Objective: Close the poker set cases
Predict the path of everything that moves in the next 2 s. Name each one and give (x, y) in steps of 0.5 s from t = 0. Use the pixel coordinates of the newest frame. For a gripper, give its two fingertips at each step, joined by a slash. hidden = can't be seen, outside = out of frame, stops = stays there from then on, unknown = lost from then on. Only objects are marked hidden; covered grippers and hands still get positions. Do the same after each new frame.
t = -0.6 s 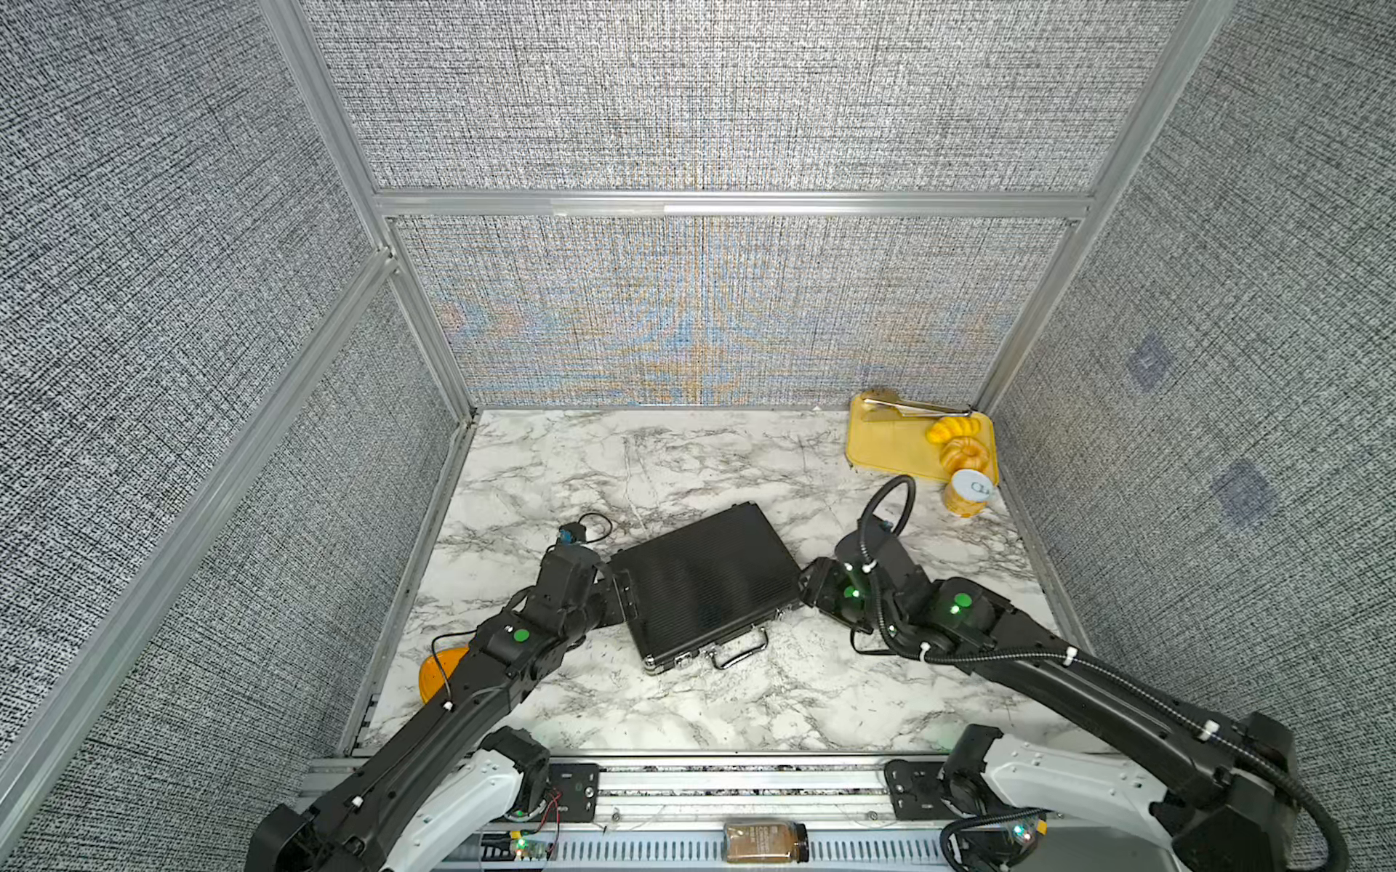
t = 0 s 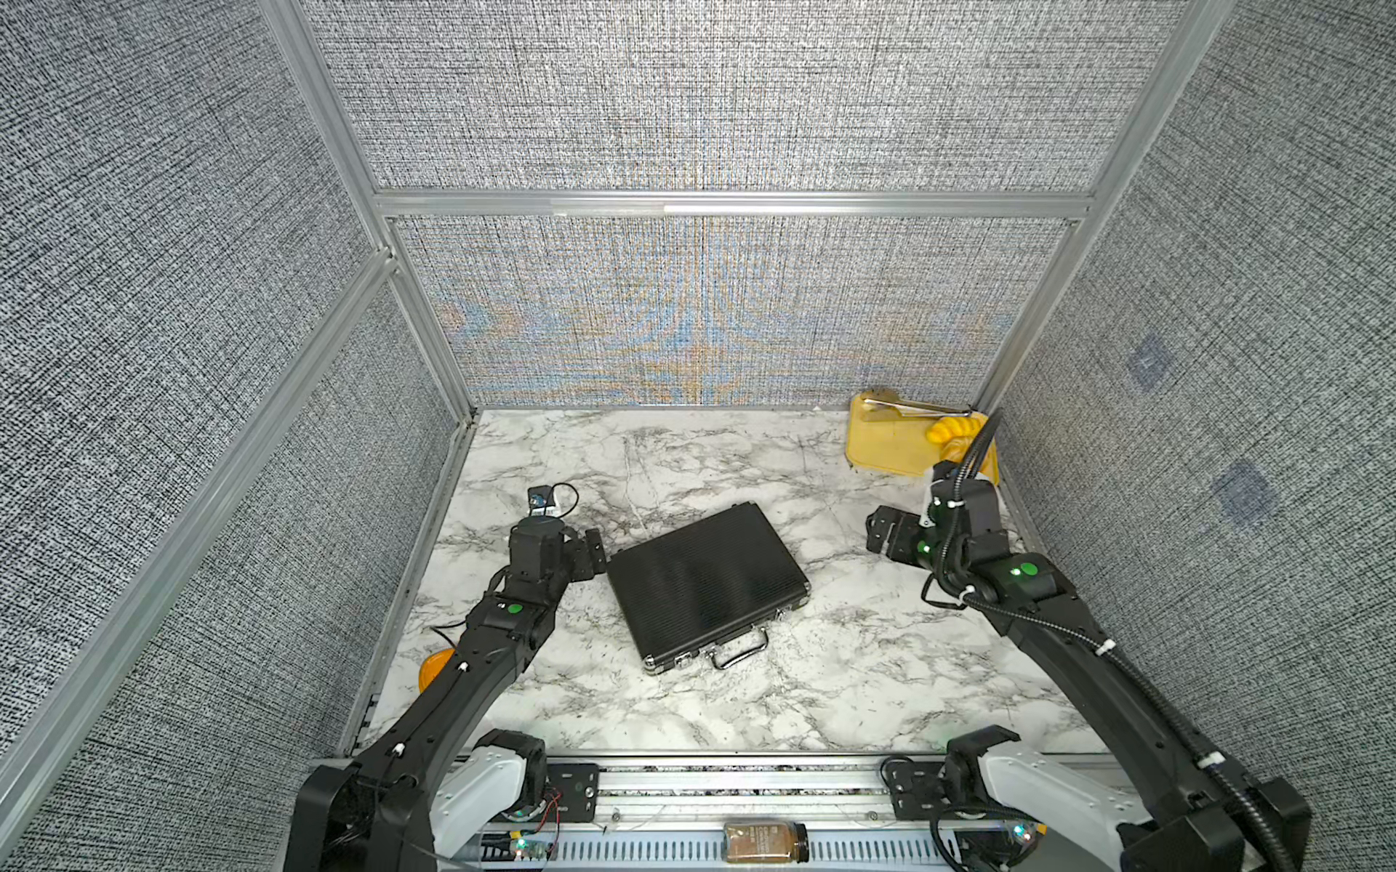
left gripper: (598, 530)/(609, 567) (543, 535)/(585, 549) (499, 538)/(565, 532) (497, 533)/(558, 524) (495, 528)/(558, 519)
right gripper: (866, 545)/(877, 512) (883, 538)/(918, 518) (897, 533)/(953, 525) (899, 534)/(960, 532) (901, 521)/(964, 523)

